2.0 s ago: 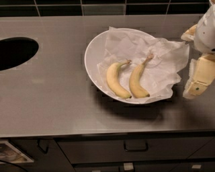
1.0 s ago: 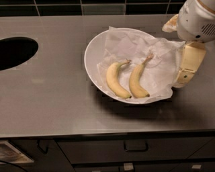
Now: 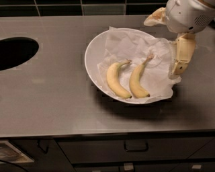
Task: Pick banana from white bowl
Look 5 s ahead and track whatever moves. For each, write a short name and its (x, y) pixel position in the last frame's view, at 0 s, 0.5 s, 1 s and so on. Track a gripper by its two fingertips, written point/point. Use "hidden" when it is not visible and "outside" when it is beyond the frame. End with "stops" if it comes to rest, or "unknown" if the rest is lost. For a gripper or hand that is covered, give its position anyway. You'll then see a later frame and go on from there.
robot gripper: (144, 24)/(172, 78) (140, 24)/(168, 75) (136, 23)/(164, 70) (133, 20)/(161, 65) (127, 20)/(160, 62) (121, 19)/(160, 59) (118, 16)/(156, 56) (118, 17)/(154, 57) (119, 24)/(157, 64) (120, 31)/(157, 68) (119, 38)/(154, 71)

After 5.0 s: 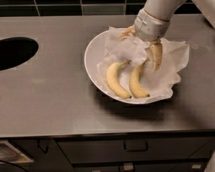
robot gripper: (119, 38)/(154, 71) (121, 45)/(154, 73) (124, 48)/(153, 75) (124, 52)/(150, 76) (123, 57)/(148, 79) (123, 62)/(145, 82) (122, 67)/(143, 84) (123, 70)/(142, 86) (125, 72)/(142, 87) (125, 74)/(143, 88) (125, 77)/(143, 90)

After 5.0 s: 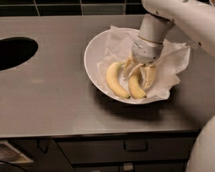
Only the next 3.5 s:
long-stemmed yellow banana: (137, 79) (135, 78) (132, 76) (132, 76) (137, 77) (142, 72) (145, 66) (147, 53)
curved pale yellow banana: (115, 79) (115, 78) (113, 76) (114, 76) (121, 79) (122, 78) stops
white paper liner: (142, 66) (141, 65) (141, 63) (143, 64) (149, 67) (151, 67) stops
robot gripper: (125, 77)/(143, 90) (122, 76)/(138, 85) (122, 76)/(134, 83) (123, 74)/(134, 82) (127, 70)/(138, 82) (134, 65)/(143, 79) (138, 57)/(146, 73) (140, 43)/(147, 60)

